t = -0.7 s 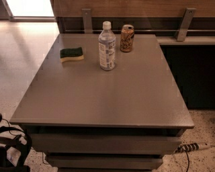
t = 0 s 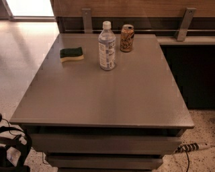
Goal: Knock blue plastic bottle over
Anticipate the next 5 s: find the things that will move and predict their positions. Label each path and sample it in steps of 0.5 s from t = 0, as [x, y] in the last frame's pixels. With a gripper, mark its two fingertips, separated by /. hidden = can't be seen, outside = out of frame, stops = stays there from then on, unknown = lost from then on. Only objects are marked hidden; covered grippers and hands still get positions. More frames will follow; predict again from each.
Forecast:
robot gripper with yellow fingers: outside outside outside [133, 36]/[169, 9] [116, 45]/[151, 18] [99, 54]/[134, 28] [94, 55]/[127, 29] [95, 51]/[128, 25] [97, 49]/[128, 25] [95, 51]/[123, 28] [91, 53]/[117, 33]

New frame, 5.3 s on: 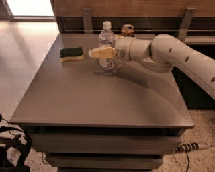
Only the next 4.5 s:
clear plastic bottle with blue label: [107, 47] [106, 47] [104, 47] [109, 41] [113, 35] [118, 45] [119, 55] [117, 58] [116, 59] [117, 60]
robot gripper with yellow fingers: [89, 53]/[113, 35] [90, 50]/[104, 39] [90, 49]/[99, 41] [94, 45]/[103, 37] [99, 41]/[106, 33] [105, 52]/[111, 42] [106, 62]/[112, 52] [104, 65]/[110, 54] [103, 66]/[109, 55] [103, 67]/[110, 54]

